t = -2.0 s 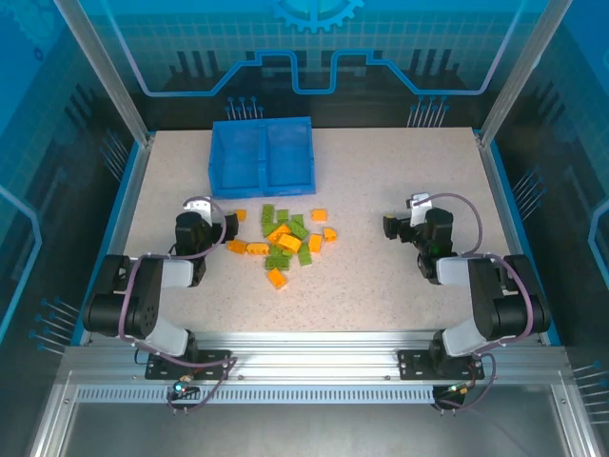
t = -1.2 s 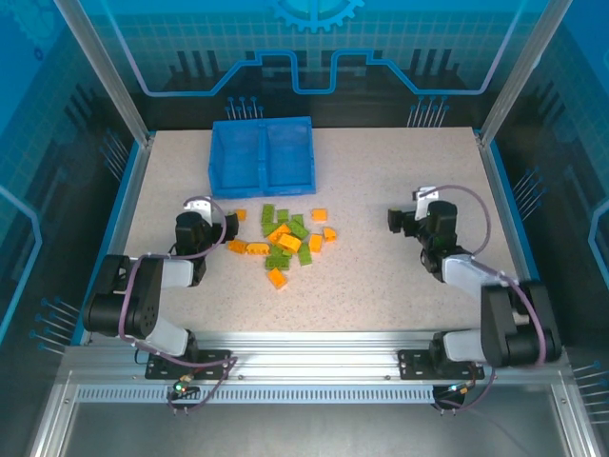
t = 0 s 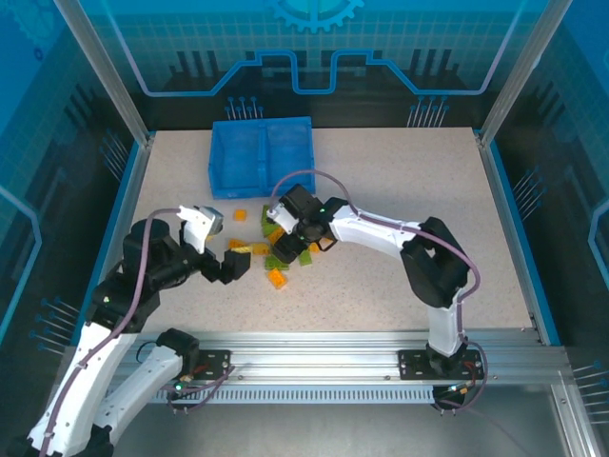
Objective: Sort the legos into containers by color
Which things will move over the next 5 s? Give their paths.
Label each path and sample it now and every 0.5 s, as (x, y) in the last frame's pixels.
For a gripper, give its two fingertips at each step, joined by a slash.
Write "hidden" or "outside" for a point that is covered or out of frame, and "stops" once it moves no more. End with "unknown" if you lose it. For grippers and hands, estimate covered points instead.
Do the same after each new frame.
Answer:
orange lego brick: hidden (282, 220) (274, 157) (275, 161) (279, 177) stops
green lego brick: (267, 213) (267, 213) (267, 213) (267, 213) (267, 213) (267, 213) hidden hidden hidden (240, 164) (243, 174)
robot's left gripper: (223, 227)/(252, 248) (232, 239)/(257, 264) (221, 235)/(250, 258) (214, 234)/(245, 256) (206, 233)/(240, 244) (232, 227)/(261, 221) (255, 212)/(276, 208) (260, 216)/(271, 214) (250, 190)/(259, 188) (232, 161)/(240, 158) (234, 169)/(246, 164)
robot's right gripper: (280, 253)/(295, 236) (288, 243)/(294, 235) (269, 146)/(277, 141) (277, 171)/(286, 166) (278, 170)/(291, 164) (308, 215)/(329, 201) (318, 239)/(342, 226) (319, 238)/(344, 226) (319, 238)/(344, 227) (324, 235)/(350, 224) (332, 234)/(359, 224)

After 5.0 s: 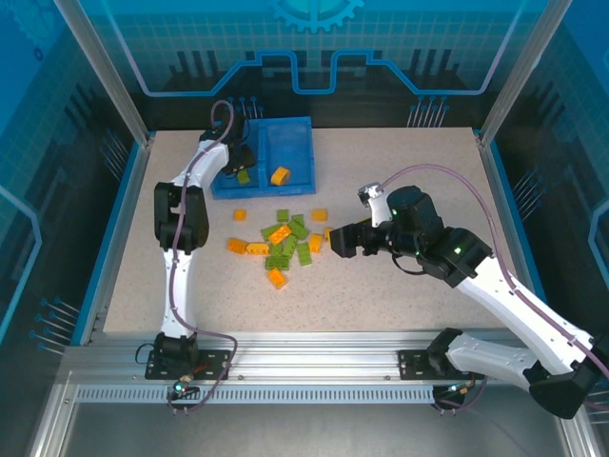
small rounded orange lego: (329, 234) (329, 234) (329, 234) hidden hidden hidden hidden hidden hidden hidden (302, 180)
robot's left gripper: (234, 169)/(246, 164) (228, 151)/(243, 145) (272, 222)/(291, 245) (268, 252)/(279, 292) (268, 253)/(278, 293) (268, 253)/(278, 293) (248, 231)/(270, 269) (219, 211)/(253, 237) (214, 208)/(250, 230) (207, 217)/(245, 213) (221, 261)/(242, 235)
robot's right gripper: (332, 234)/(359, 224) (330, 234)/(360, 225) (316, 232)/(340, 225) (323, 230)/(338, 227) (327, 231)/(340, 229) (332, 236)/(341, 234) (295, 185)/(304, 182) (273, 165)/(281, 162) (281, 178)/(294, 173) (293, 177)/(316, 166) (298, 231)/(322, 216)

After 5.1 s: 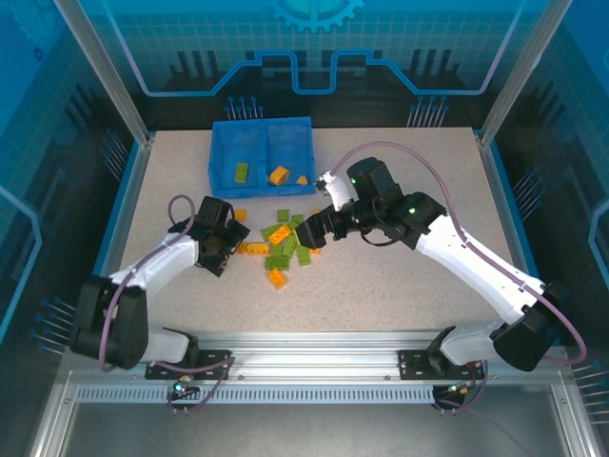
orange lego brick: (237, 246) (235, 248) (245, 228) hidden hidden hidden (288, 158) stops
orange lego brick: (279, 234) (279, 234) (279, 234) (279, 234) (279, 234) (279, 234) (279, 234) hidden (273, 237) (273, 238) (279, 203)
robot's left gripper: (224, 263)/(242, 237) (233, 257)/(240, 244) (243, 230)/(251, 222) (281, 159)/(293, 157) (285, 161)/(301, 158) (274, 169)/(291, 166) (266, 223)/(283, 229) (270, 226)/(286, 235) (270, 230)/(284, 237) (275, 231)/(281, 234) (274, 201)/(281, 203)
robot's right gripper: (297, 233)/(321, 217) (286, 249)/(309, 232) (286, 246)/(312, 230) (302, 236)/(331, 220) (317, 236)/(347, 220) stops

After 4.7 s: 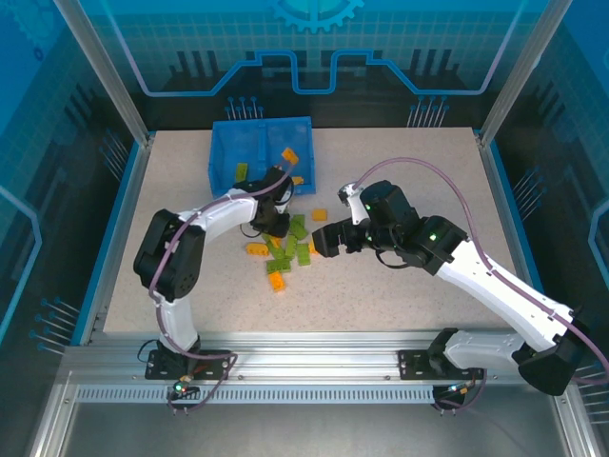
orange lego brick: (273, 238) (283, 179) (290, 173) (298, 168) stops
green lego brick: (291, 247) (291, 247) (291, 247) (291, 247) hidden hidden hidden hidden hidden (235, 165) (230, 171)
robot's left gripper: (274, 230)/(280, 232) (280, 165)/(286, 167) (284, 154)/(296, 156) (272, 167)/(286, 167) (279, 239)/(296, 241) (285, 250)/(299, 252) (290, 246)/(297, 247) (281, 218)/(288, 218) (232, 152)/(239, 151) (229, 157)/(243, 152) (235, 174)/(249, 170)
robot's right gripper: (317, 236)/(348, 224) (317, 236)/(348, 224) (328, 234)/(360, 223) (325, 236)/(357, 225) (320, 236)/(352, 226) (323, 235)/(355, 225) (326, 239)/(358, 230) (329, 240)/(360, 232) (331, 239)/(362, 232) (340, 239)/(371, 231) (327, 239)/(359, 232)

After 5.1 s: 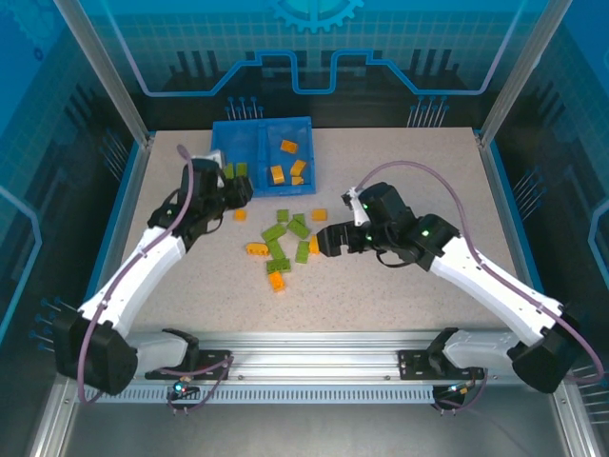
small square orange lego: (240, 215) (239, 215) (239, 216) (239, 216) (243, 209) (270, 175) (288, 175) stops
robot's left gripper: (232, 188)/(246, 184) (227, 222)/(246, 219) (230, 209)/(247, 207) (232, 217)/(244, 217) (235, 208)/(245, 207) (282, 157)/(292, 156) (282, 161)/(298, 161) (269, 198)/(288, 190) (217, 216)/(252, 223) (231, 250)/(255, 282) (229, 247)/(254, 279)
robot's right gripper: (322, 239)/(354, 231) (298, 239)/(329, 229) (303, 235)/(334, 226) (306, 234)/(338, 225) (306, 234)/(338, 224) (311, 233)/(343, 223) (325, 236)/(357, 227) (318, 240)/(350, 226) (298, 240)/(320, 224) (297, 236)/(307, 228) (299, 233)/(306, 228)

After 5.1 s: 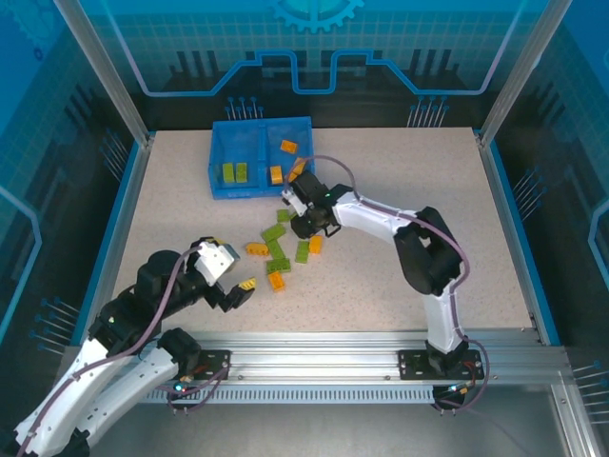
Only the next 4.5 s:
green lego brick: hidden (262, 177) (232, 162) (232, 166) hidden (244, 183) (244, 183) (244, 183) (244, 183) hidden
robot's left gripper: (227, 246)/(253, 278) (185, 233)/(223, 252) (171, 232)/(212, 243) (172, 232)/(213, 243) (174, 232)/(215, 243) (193, 228)/(229, 220) (237, 267)/(255, 242) (252, 261)/(262, 244) (252, 265)/(257, 256) (272, 209)/(278, 204)
robot's right gripper: (300, 229)/(306, 224) (263, 190)/(271, 185) (232, 171)/(240, 167) (232, 172)/(242, 167) (230, 171)/(245, 165) (262, 168)/(282, 156) (317, 260)/(341, 241) (318, 268)/(340, 248) (308, 277)/(329, 255) (308, 261)/(332, 240)

